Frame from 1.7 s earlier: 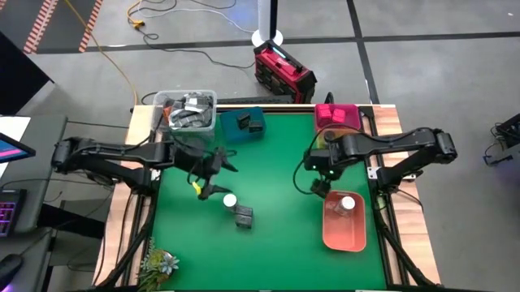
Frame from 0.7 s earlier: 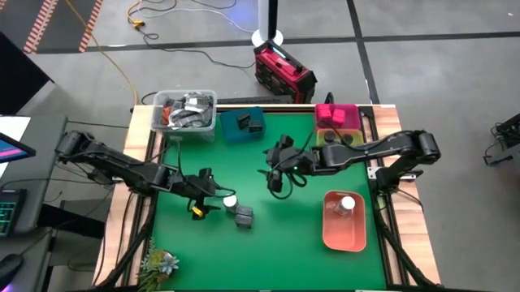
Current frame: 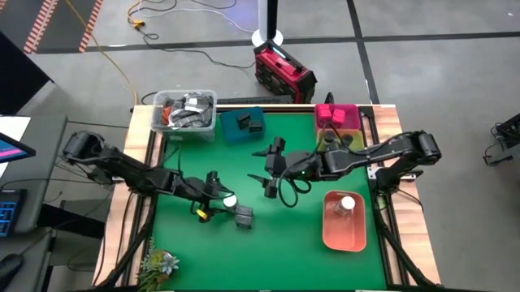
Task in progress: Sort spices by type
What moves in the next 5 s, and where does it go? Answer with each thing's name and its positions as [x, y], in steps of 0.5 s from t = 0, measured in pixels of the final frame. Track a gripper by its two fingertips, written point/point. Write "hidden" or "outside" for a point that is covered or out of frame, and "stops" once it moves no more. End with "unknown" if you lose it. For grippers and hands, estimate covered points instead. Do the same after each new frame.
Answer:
white-capped spice jar: [231, 203] [231, 200] [232, 194] [233, 179] [236, 178] [236, 177] [238, 176] [272, 196] [308, 216] [327, 221] [330, 222]
robot's left gripper: [231, 194]/[229, 212] [234, 199]/[231, 211] [233, 186]/[232, 197] [236, 173]/[237, 184] [239, 171]/[240, 183] [240, 170]/[241, 182] [238, 167]/[240, 181] [230, 161]/[232, 181] stops
robot's right gripper: [248, 173]/[252, 153] [249, 176]/[253, 155] [248, 185]/[251, 165] [233, 185]/[236, 165] [232, 182]/[235, 162] [231, 179]/[233, 164] [232, 179]/[234, 165] [256, 185]/[258, 171] [309, 231]/[307, 216] [326, 226]/[329, 212] [325, 222]/[330, 209]

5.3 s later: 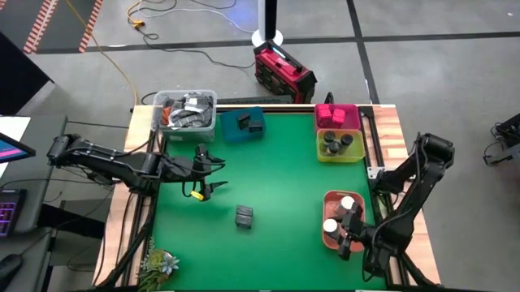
white-capped spice jar: [329, 229] [330, 232] [334, 234] [339, 239] [336, 236] [333, 233] [331, 226] [325, 220] [314, 217] [312, 216] [309, 212]
white-capped spice jar: [344, 206] [344, 206] [345, 210] [347, 217] stops
salmon plastic bin: [344, 221] [344, 221] [347, 226] [350, 234] stops
robot's left gripper: [226, 162]/[228, 182] [227, 163]/[229, 182] [228, 162]/[230, 182] [230, 163]/[231, 183] [258, 181]/[255, 201] [293, 198]/[288, 218] [314, 209]/[308, 228] [317, 206]/[312, 226] [318, 204]/[313, 224] [316, 209]/[313, 221] [308, 209]/[305, 220]
robot's right gripper: [324, 231]/[328, 218] [324, 234]/[329, 222] [331, 240]/[336, 229] [335, 243]/[340, 231] [330, 236]/[335, 224] [328, 236]/[332, 224] [327, 229]/[332, 215] [320, 223]/[325, 209] [306, 220]/[312, 204] [306, 220]/[312, 204] [302, 218]/[306, 201]

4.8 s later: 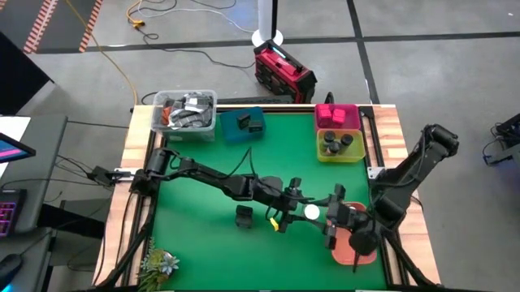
white-capped spice jar: [310, 214] [306, 210] [300, 205] [297, 202] [295, 200] [295, 199] [295, 199] [298, 200] [302, 202] [307, 207] [299, 196]
robot's left gripper: [312, 209]/[309, 220] [306, 207]/[303, 217] [299, 199]/[297, 210] [294, 194]/[292, 205] [294, 194]/[292, 204] [298, 192]/[296, 203] [301, 192]/[299, 203] [302, 191]/[298, 205] [295, 186]/[290, 205] [282, 185]/[277, 205] [287, 185]/[283, 205]
robot's right gripper: [305, 219]/[309, 202] [304, 217]/[307, 201] [306, 210]/[310, 194] [308, 208]/[311, 192] [306, 206]/[311, 190] [297, 205]/[303, 183] [297, 202]/[302, 186] [302, 203]/[306, 189] [309, 215]/[312, 201] [317, 223]/[322, 210] [301, 211]/[306, 198]

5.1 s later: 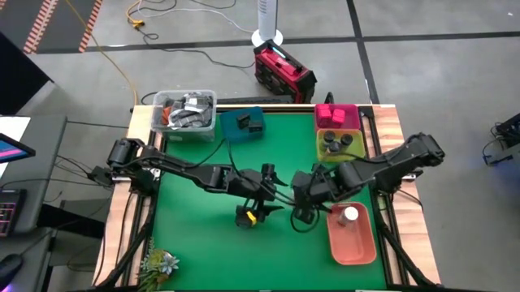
white-capped spice jar: [297, 193] [303, 194] [324, 223] [343, 234] [349, 239] stops
robot's left gripper: [288, 186]/[284, 206] [284, 190]/[280, 210] [281, 202]/[274, 221] [279, 209]/[271, 227] [284, 207]/[277, 226] [281, 204]/[274, 223] [277, 200]/[270, 219] [269, 191]/[261, 211] [269, 178]/[264, 198] [266, 174]/[261, 194] [248, 184]/[241, 204]
robot's right gripper: [296, 205]/[302, 192] [305, 201]/[310, 188] [327, 224]/[330, 210] [347, 241]/[354, 229] [349, 242]/[357, 230] [345, 239]/[354, 228] [343, 239]/[351, 228] [341, 238]/[350, 228] [347, 243]/[358, 230] [344, 245]/[358, 228] [320, 232]/[333, 216]

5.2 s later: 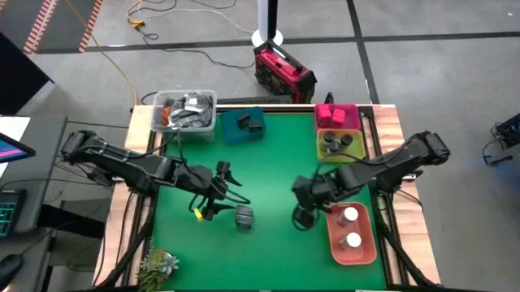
black rectangular spice tin: [245, 213] [245, 213] [245, 213] [245, 213] [245, 213] [245, 213] [245, 213] [245, 212] [247, 209] [248, 206] [247, 202]
robot's left gripper: [242, 187]/[235, 207] [236, 190]/[233, 209] [232, 189]/[232, 208] [230, 191]/[231, 209] [228, 190]/[229, 209] [228, 189]/[229, 208] [234, 194]/[235, 212] [237, 197]/[237, 215] [239, 189]/[241, 207] stops
robot's right gripper: [296, 218]/[306, 200] [265, 208]/[267, 186] [265, 205]/[268, 184] [266, 198]/[267, 178] [261, 190]/[264, 172] [253, 199]/[255, 180] [253, 214]/[253, 194] [252, 215]/[254, 197] [252, 214]/[255, 195] [254, 213]/[257, 195] [255, 203]/[259, 185]

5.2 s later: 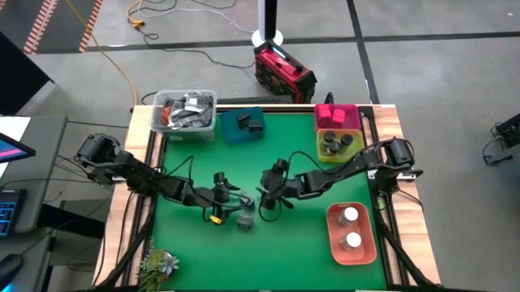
black rectangular spice tin: [247, 200] [247, 200] [247, 200] [247, 200] [247, 200] [247, 200] [248, 197] [250, 192] [252, 179] [250, 144] [244, 122]
robot's left gripper: [242, 190]/[242, 208] [245, 187]/[243, 205] [249, 186]/[243, 203] [249, 185]/[242, 202] [252, 189]/[244, 205] [253, 191]/[245, 205] [253, 189]/[249, 198] [252, 188]/[250, 195] [250, 178]/[248, 185] [249, 138]/[250, 145] [237, 114]/[239, 120]
robot's right gripper: [256, 191]/[263, 174] [259, 203]/[263, 185] [262, 203]/[266, 186] [270, 204]/[274, 187] [276, 202]/[281, 185] [275, 205]/[280, 187] [279, 208]/[283, 190] [280, 211]/[284, 193] [275, 210]/[280, 192] stops

